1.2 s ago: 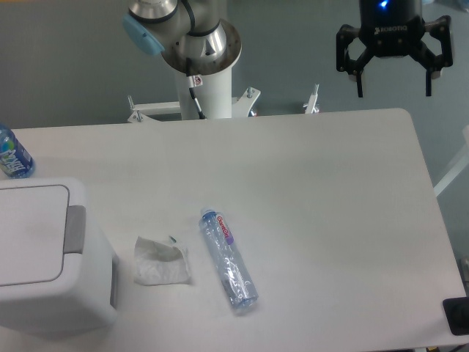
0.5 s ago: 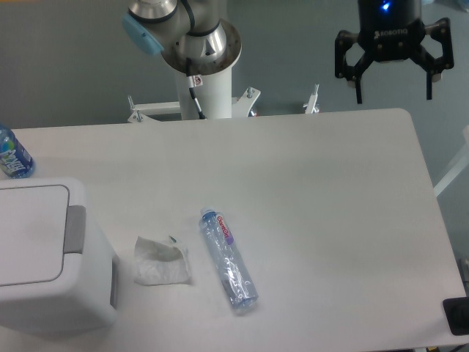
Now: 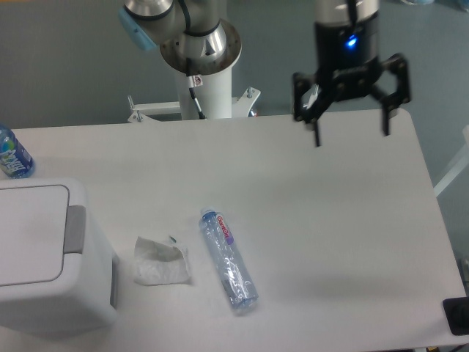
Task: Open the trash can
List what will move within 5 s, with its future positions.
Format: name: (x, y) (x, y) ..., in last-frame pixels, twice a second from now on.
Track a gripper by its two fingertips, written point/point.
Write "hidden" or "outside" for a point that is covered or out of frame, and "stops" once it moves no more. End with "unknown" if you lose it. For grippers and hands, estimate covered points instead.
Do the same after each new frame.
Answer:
white trash can lid: (31, 235) (31, 235) (31, 235) (31, 235) (31, 235) (31, 235) (31, 235) (17, 218) (9, 209) hidden hidden
gripper: (397, 129)/(335, 141) (295, 179)/(237, 188) (210, 202)/(151, 207) (165, 221)/(105, 222) (159, 225)/(100, 226) (151, 233)/(93, 233) (150, 236)/(92, 237) (147, 238)/(89, 239) (147, 239)/(90, 239) (149, 240)/(85, 239) (249, 217)/(188, 235)

